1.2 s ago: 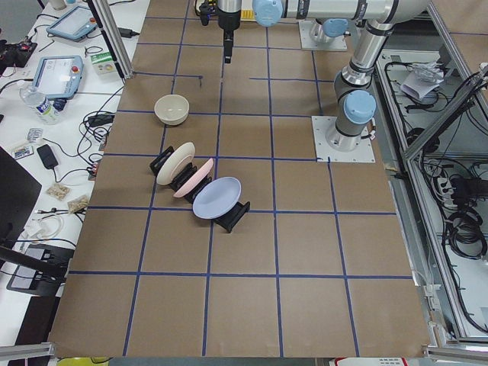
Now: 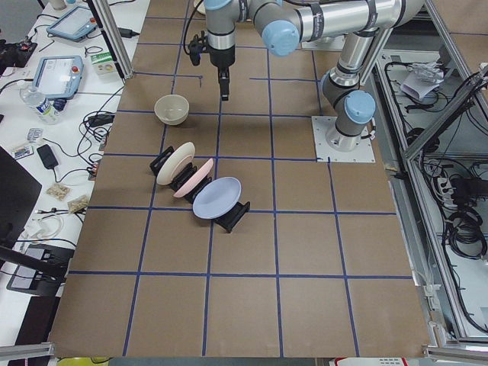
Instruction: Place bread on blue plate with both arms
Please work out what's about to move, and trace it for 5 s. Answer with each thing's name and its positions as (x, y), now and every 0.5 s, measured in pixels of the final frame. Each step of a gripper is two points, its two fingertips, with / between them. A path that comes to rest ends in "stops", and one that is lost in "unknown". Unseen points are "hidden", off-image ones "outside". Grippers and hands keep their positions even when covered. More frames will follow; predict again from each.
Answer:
blue plate: (217, 197) (217, 197) (217, 197) (218, 197) (219, 196) (221, 195) (237, 181) (247, 157) (243, 117) (229, 90) (223, 77)
left gripper: (225, 101)/(225, 96) (228, 140)/(229, 136) (230, 180)/(233, 176) (232, 211)/(236, 207) (232, 210)/(235, 206) (231, 209)/(234, 206) (243, 196)/(246, 193) (248, 173)/(251, 171) (240, 135)/(243, 134) (228, 105)/(231, 104) (222, 91)/(225, 90)

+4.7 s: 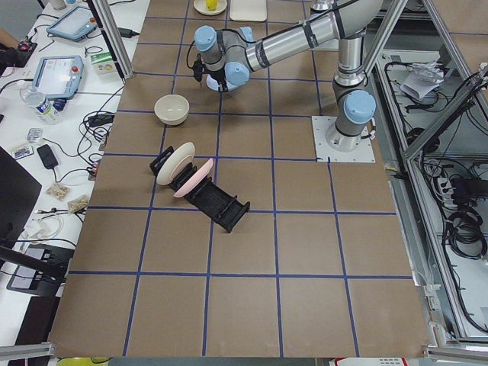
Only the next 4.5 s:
yellow ridged bread: hidden (220, 8) (222, 26) (224, 47) (225, 61) (225, 67) (226, 72) stops
left gripper: (223, 91)/(226, 91) (221, 91)/(224, 90) (216, 91)/(219, 89) (211, 92)/(213, 89) (210, 88)/(212, 84) (218, 75)/(219, 72) (226, 63)/(226, 59) stops
right gripper: outside (217, 9)/(217, 5) (218, 28)/(218, 24) (219, 49)/(220, 44) (220, 64)/(220, 59) (220, 69)/(220, 64) (220, 75)/(220, 69) (217, 54)/(217, 48) (219, 37)/(219, 32) (225, 28)/(225, 24)

